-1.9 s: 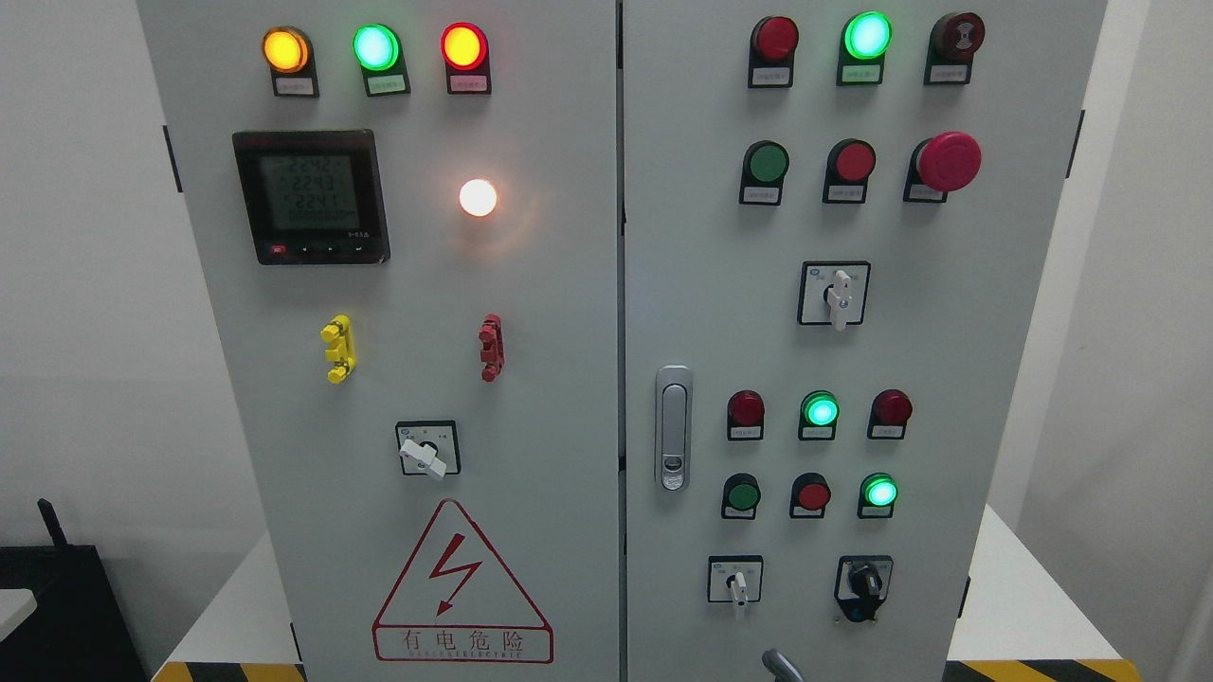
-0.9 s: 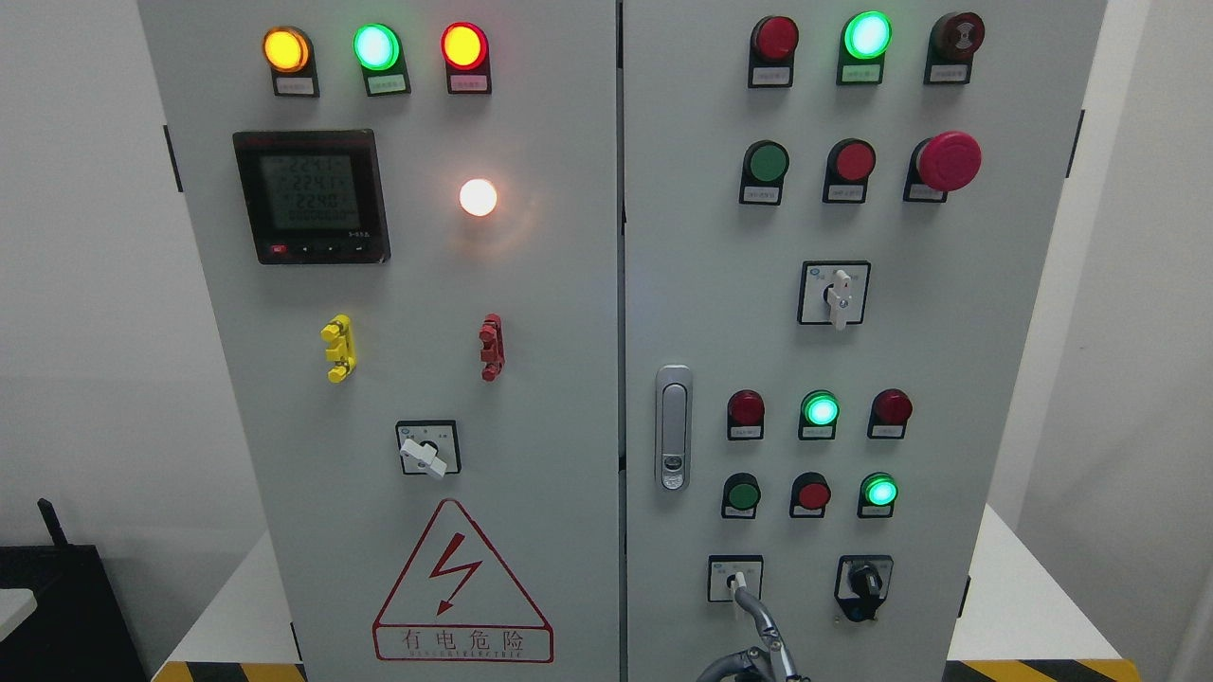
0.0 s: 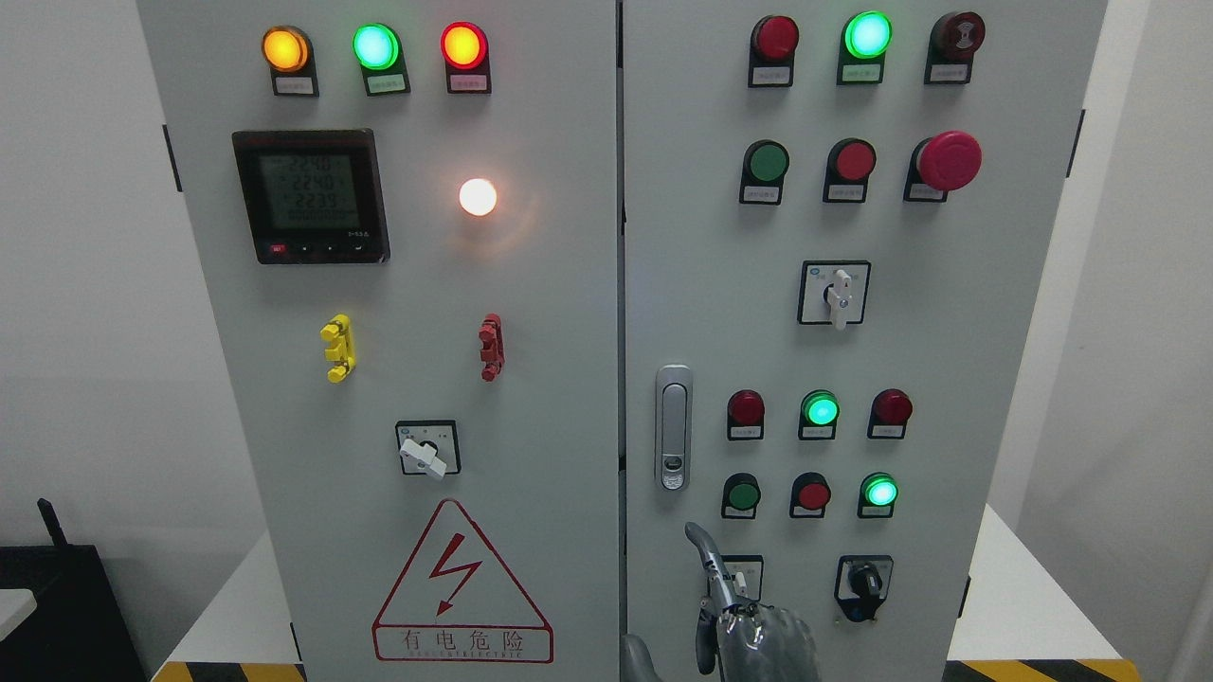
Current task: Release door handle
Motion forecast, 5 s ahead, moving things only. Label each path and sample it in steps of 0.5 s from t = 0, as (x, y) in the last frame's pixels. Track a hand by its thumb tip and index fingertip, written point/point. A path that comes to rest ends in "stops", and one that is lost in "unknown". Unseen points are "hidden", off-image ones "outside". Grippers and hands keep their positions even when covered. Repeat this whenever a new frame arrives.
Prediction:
gray robot hand: (629, 638)/(688, 527) (628, 616)/(678, 505) (634, 597)/(677, 490) (635, 584)/(675, 478) (635, 582)/(675, 475) (636, 585)/(673, 475) (637, 591)/(674, 481) (638, 587)/(677, 478) (644, 578)/(684, 478) (659, 577)/(692, 516) (662, 562)/(705, 548)

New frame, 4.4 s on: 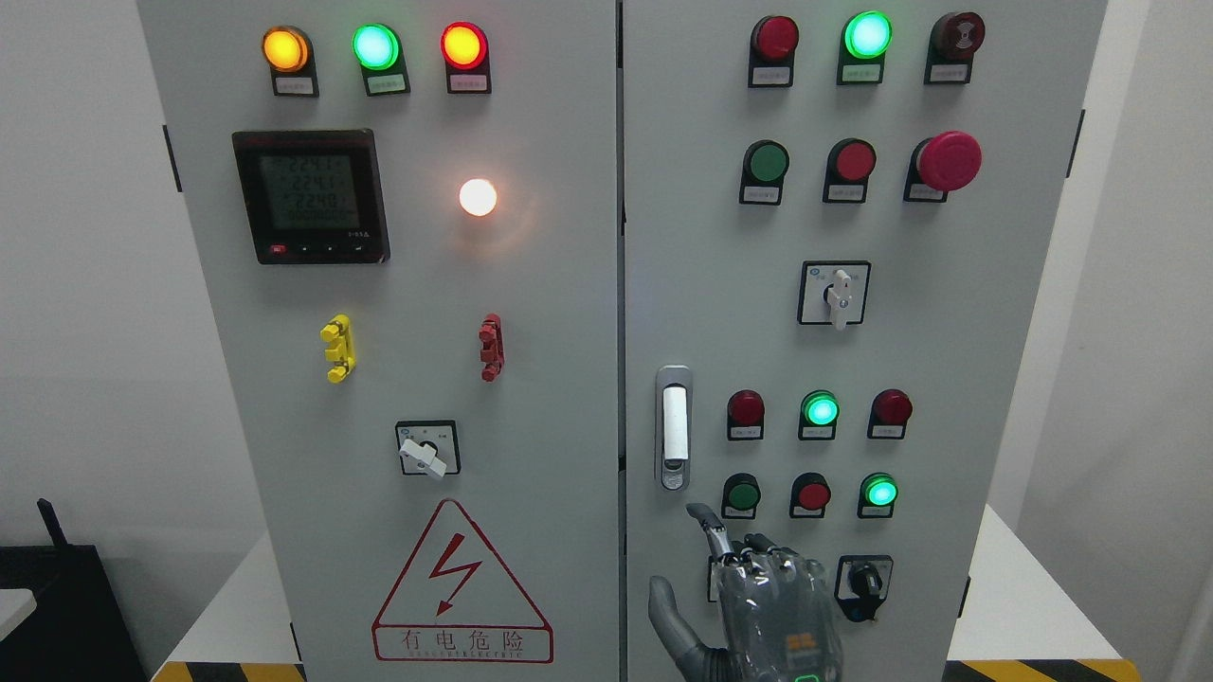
gray robot hand: (658, 580)/(690, 508) (663, 565)/(703, 551) (655, 551)/(715, 531) (654, 532)/(723, 511) (658, 508)/(726, 490) (665, 487)/(731, 477) (663, 477)/(727, 470) (653, 467)/(720, 458) (646, 461)/(712, 450) stops

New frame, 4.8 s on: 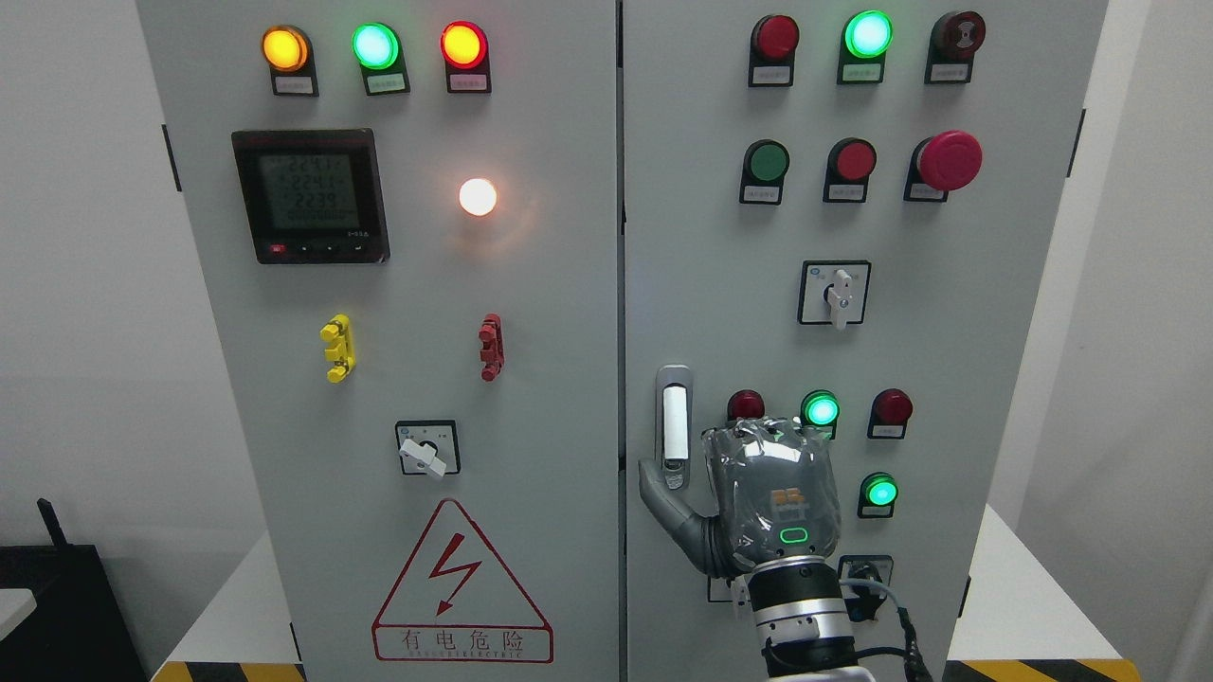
gray robot hand: (644, 460)/(711, 449) (649, 459)/(713, 448) (653, 457)/(716, 447) (656, 454)/(721, 447) (660, 453)/(724, 447) (664, 452)/(728, 447) (668, 450)/(732, 447) (670, 449)/(736, 445) (676, 447)/(742, 445) stops

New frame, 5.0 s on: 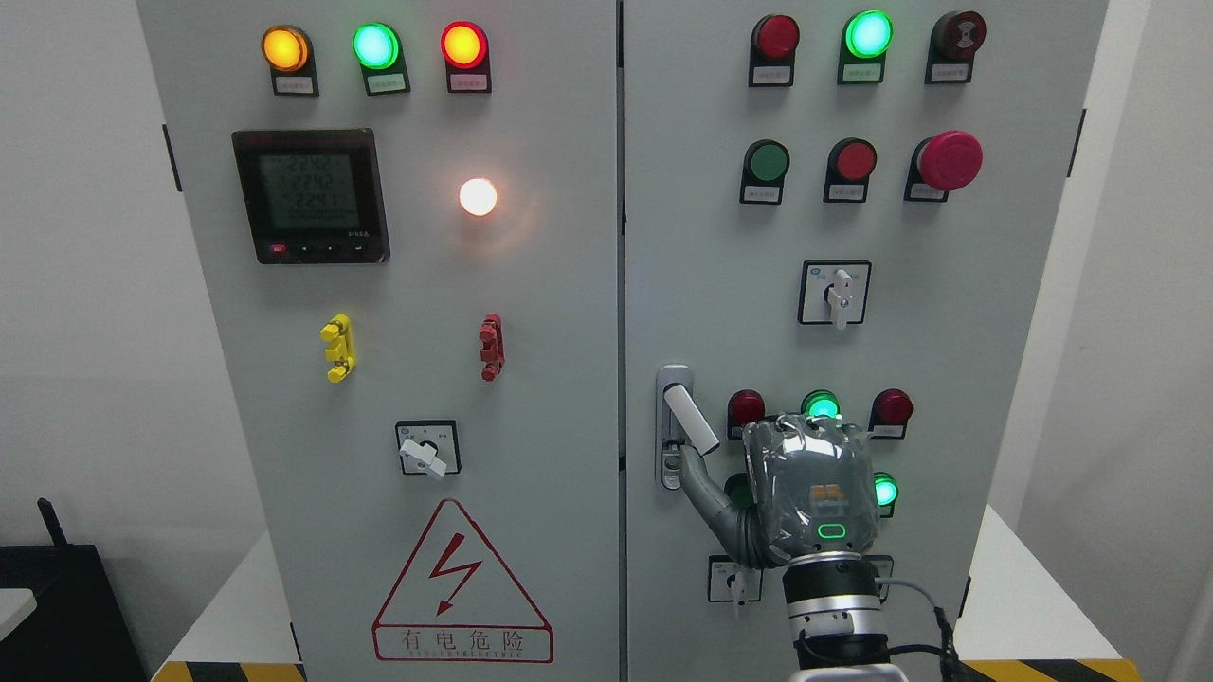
gray robot hand: (684, 447)/(749, 443) (689, 446)/(754, 442) (694, 446)/(759, 441) (698, 445)/(764, 439) (704, 443)/(768, 437) (709, 441)/(771, 436) (711, 437)/(774, 431) (713, 433)/(777, 425) stops

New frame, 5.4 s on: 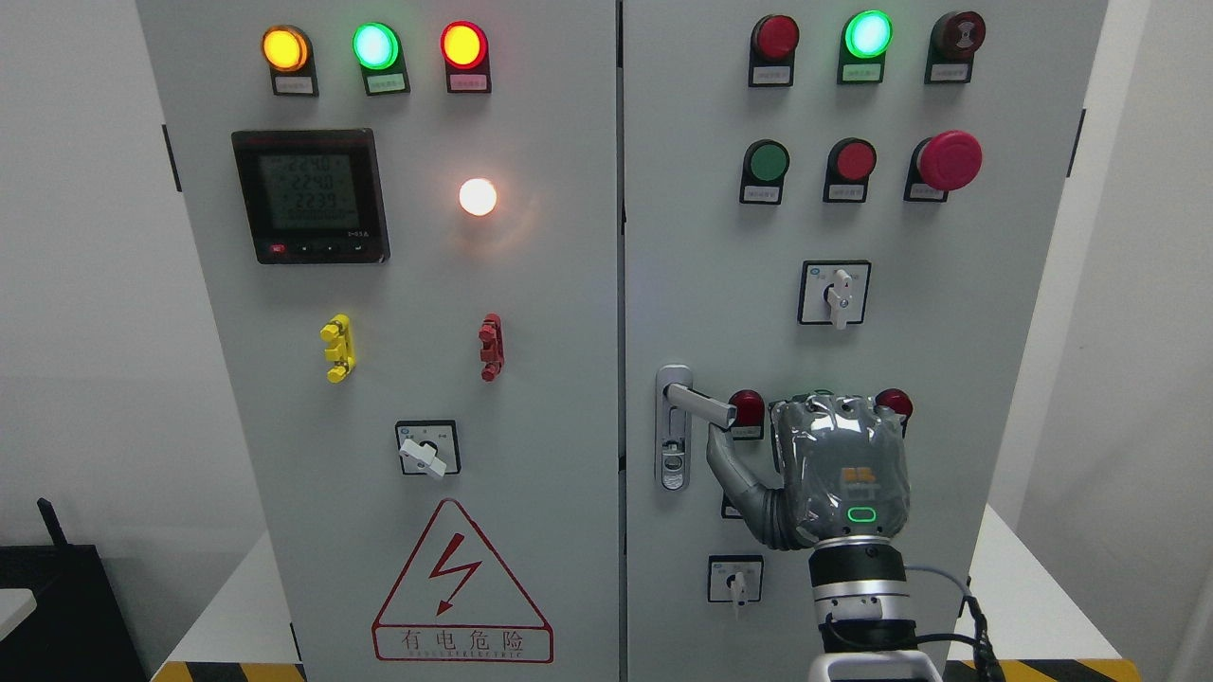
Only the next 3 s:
gray robot hand: (715, 428)/(777, 424) (713, 438)/(774, 437) (707, 481)/(770, 468) (718, 509)/(779, 479) (746, 527)/(794, 479) (762, 551)/(814, 469) (778, 575)/(834, 459)

